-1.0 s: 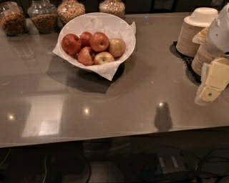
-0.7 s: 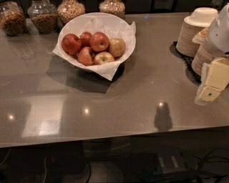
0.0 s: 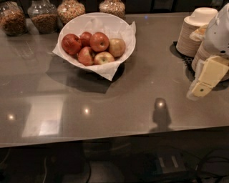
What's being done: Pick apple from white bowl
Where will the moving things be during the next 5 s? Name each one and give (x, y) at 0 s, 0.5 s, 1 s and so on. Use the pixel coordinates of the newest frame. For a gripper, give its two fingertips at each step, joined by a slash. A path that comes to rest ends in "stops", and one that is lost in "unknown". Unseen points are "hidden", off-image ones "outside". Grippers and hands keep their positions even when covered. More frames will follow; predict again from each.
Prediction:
robot gripper with yellow fingers: (191, 97)/(191, 36) (173, 82)/(178, 25) (157, 70)/(164, 17) (142, 59)/(150, 9) (127, 49)/(135, 1) (120, 46)/(127, 0) (115, 45)/(122, 1) (110, 45)/(116, 3) (103, 49)/(108, 10) (100, 53)/(104, 16) (98, 56)/(102, 21)

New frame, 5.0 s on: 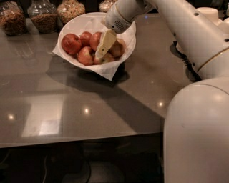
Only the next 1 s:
robot gripper with yellow fingers: (98, 56)/(102, 21) (97, 56)/(100, 26) (95, 52)/(98, 33)

